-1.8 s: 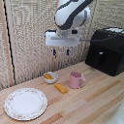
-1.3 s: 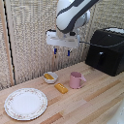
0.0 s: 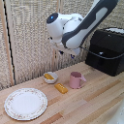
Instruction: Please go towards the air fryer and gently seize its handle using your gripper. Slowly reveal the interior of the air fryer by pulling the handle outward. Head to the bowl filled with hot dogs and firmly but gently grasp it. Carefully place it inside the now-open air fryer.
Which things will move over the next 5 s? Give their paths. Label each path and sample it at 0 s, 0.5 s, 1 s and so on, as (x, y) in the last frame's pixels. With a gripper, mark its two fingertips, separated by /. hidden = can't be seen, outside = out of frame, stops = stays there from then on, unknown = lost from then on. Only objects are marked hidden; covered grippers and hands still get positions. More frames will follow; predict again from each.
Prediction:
gripper: (72, 57)/(63, 54) (78, 55)/(69, 52) (82, 53)/(73, 51) (89, 54)/(81, 52) (98, 57)/(90, 54) (106, 60)/(99, 57) (106, 60)/(99, 58) (103, 59)/(99, 58) (103, 59)/(99, 58) (102, 60)/(98, 59) (101, 61)/(97, 60)

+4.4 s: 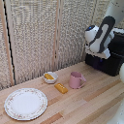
black air fryer basket: (107, 57) (106, 57) (104, 59) (101, 61) (99, 63) (97, 64) stops
gripper: (102, 60)/(98, 59) (101, 61)/(97, 60) (98, 62)/(95, 61) (93, 62)/(89, 61) (91, 67)/(87, 66) (88, 69)/(84, 68) (89, 66)/(81, 64) (88, 60)/(79, 58) (84, 58)/(73, 58) (78, 61)/(67, 61) (72, 67)/(61, 67)

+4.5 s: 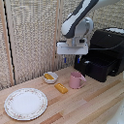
small white bowl: (51, 78) (51, 78) (51, 78) (50, 77) (50, 77) (50, 76) (51, 68) (53, 60) (60, 54) (70, 49) (82, 46)
toy hot dog: (49, 77) (49, 77) (49, 77) (49, 76) (48, 75) (48, 74) (50, 66) (52, 58) (58, 52) (69, 47) (81, 44)
gripper: (78, 61)/(67, 61) (72, 67)/(61, 67) (67, 72)/(57, 72) (64, 76)/(54, 76) (61, 79)/(55, 79) (57, 77)/(56, 77) (59, 70)/(58, 70) (61, 60)/(60, 60) (66, 55)/(66, 54) (78, 50)/(78, 50) (90, 47)/(90, 46)

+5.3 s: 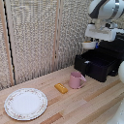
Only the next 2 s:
small white bowl: (89, 45) (91, 51) (92, 58) (90, 61) (89, 63)
toy hot dog: (88, 43) (90, 49) (91, 56) (89, 59) (88, 60)
gripper: (97, 47)/(96, 47) (102, 52)/(102, 51) (101, 59)/(100, 59) (97, 63)/(96, 63) (96, 64)/(95, 64)

